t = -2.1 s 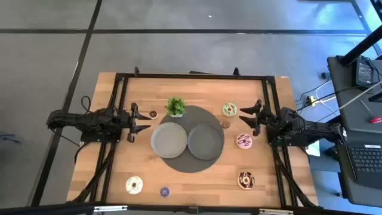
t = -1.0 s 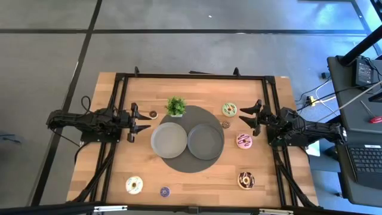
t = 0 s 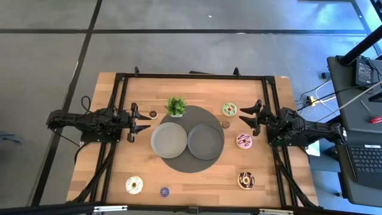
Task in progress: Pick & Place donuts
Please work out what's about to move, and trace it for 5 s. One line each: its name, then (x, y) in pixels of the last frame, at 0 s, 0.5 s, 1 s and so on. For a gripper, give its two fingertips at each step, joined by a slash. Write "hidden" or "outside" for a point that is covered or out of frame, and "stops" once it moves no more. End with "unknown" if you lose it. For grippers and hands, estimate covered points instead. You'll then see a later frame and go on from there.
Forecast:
green frosted donut: (229, 109) (229, 109) (229, 109) (229, 109) (229, 109) (229, 109) (229, 109) (229, 109) (226, 112) (218, 120) (209, 127)
robot's right gripper: (239, 116)/(240, 110) (239, 116)/(240, 110) (239, 116)/(240, 110) (239, 116)/(240, 110) (239, 115)/(240, 108) (235, 105)/(239, 100) (230, 106)/(236, 103) (231, 109)/(236, 106) (231, 106)/(232, 105) (216, 122)/(216, 121) (209, 127)/(210, 126)

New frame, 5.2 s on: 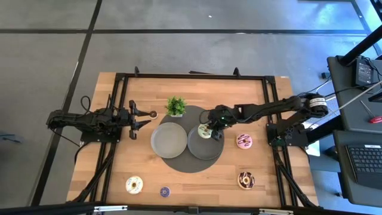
small chocolate donut: (153, 115) (153, 115) (153, 115) (153, 115) (153, 115) (153, 115) (153, 115) (152, 115) (153, 114) (158, 118) (163, 124)
robot's left gripper: (151, 115)/(151, 120) (151, 115)/(151, 120) (151, 115)/(151, 120) (150, 112)/(150, 118) (148, 107)/(150, 110) (147, 111)/(151, 113) (149, 112)/(153, 114) (150, 112)/(154, 115) (151, 113)/(153, 114) (158, 115)/(159, 116) (164, 127)/(164, 127)
robot's right gripper: (207, 128)/(208, 126) (206, 130)/(207, 129) (206, 132)/(207, 128) (213, 124)/(215, 119) (216, 117)/(219, 112) stops

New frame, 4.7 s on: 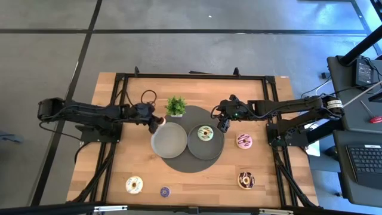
small chocolate donut: (161, 121) (164, 126) (166, 131) (168, 136) stops
pink frosted donut: (244, 141) (244, 141) (244, 141) (244, 141) (244, 141) (244, 141) (244, 141) (240, 141) (228, 141) (214, 144) (213, 146)
robot's left gripper: (161, 120)/(161, 121) (166, 133)/(166, 133) (168, 133)/(168, 134) (168, 133)/(168, 134) (167, 133)/(168, 134) (167, 131)/(169, 135) (168, 130)/(169, 134) (168, 130)/(169, 135) (168, 131)/(169, 136) (168, 133)/(169, 138) (166, 139)/(167, 144)
robot's right gripper: (214, 115)/(217, 110) (214, 115)/(217, 110) (217, 120)/(219, 115) (236, 128)/(239, 124) (244, 134)/(248, 130) (247, 139)/(251, 135) (245, 142)/(248, 137) (245, 140)/(245, 140) (228, 138)/(228, 138) (216, 141)/(216, 140) (214, 143)/(214, 142)

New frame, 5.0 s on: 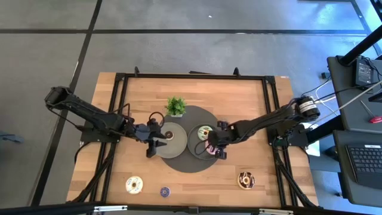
white frosted donut: (134, 185) (134, 185) (134, 185) (134, 185) hidden hidden hidden hidden (151, 173) (172, 142) (181, 131)
robot's left gripper: (166, 139)/(167, 144) (172, 144)/(171, 150) (171, 152)/(170, 158) (162, 159)/(162, 165) (145, 170)/(147, 175) (134, 177)/(135, 183) (134, 177)/(135, 182) (136, 177)/(138, 182) (144, 174)/(144, 174) (172, 134)/(172, 134) (180, 123)/(180, 124)
robot's right gripper: (214, 143)/(214, 142) (215, 143)/(215, 142) (214, 145)/(215, 141) (215, 144)/(216, 140) (216, 145)/(216, 141) (216, 145)/(216, 141) (215, 146)/(217, 138) (214, 145)/(216, 137) (213, 143)/(214, 135) (191, 141)/(190, 132) (185, 132)/(187, 123)

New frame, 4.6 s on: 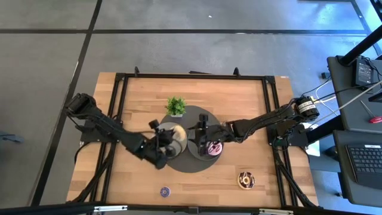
white frosted donut: (177, 134) (182, 130) (186, 128) (189, 130) (192, 132) (200, 145) (199, 147) (198, 148) (198, 148) (198, 147) (198, 144)
robot's left gripper: (175, 129)/(175, 130) (180, 123)/(180, 124) (181, 125)/(182, 126) (181, 126)/(183, 129) (178, 130)/(180, 136) (177, 132)/(179, 139) (177, 131)/(180, 137) (177, 131)/(180, 137) (177, 131)/(180, 138) (178, 144)/(178, 150) (174, 158)/(173, 165)
robot's right gripper: (188, 138)/(188, 129) (185, 132)/(187, 123) (186, 128)/(188, 123) (188, 126)/(188, 124) (195, 130)/(195, 129) (202, 142)/(202, 141) (201, 143)/(201, 142) (200, 145)/(200, 143) (200, 145)/(200, 143) (200, 144)/(200, 138) (200, 141)/(200, 135)

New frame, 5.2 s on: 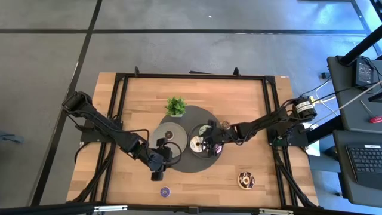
small purple donut: (165, 192) (165, 192) (165, 192) (165, 192) (165, 192) (165, 192) (165, 192) (165, 174) (163, 151) hidden hidden
robot's left gripper: (173, 159)/(172, 166) (173, 159)/(173, 166) (173, 160)/(173, 166) (171, 167)/(171, 173) (168, 179)/(167, 185) (167, 186)/(166, 191) (167, 187)/(166, 190) (166, 180)/(166, 181) (161, 145)/(161, 145) (162, 141)/(162, 141) (163, 139)/(163, 139)

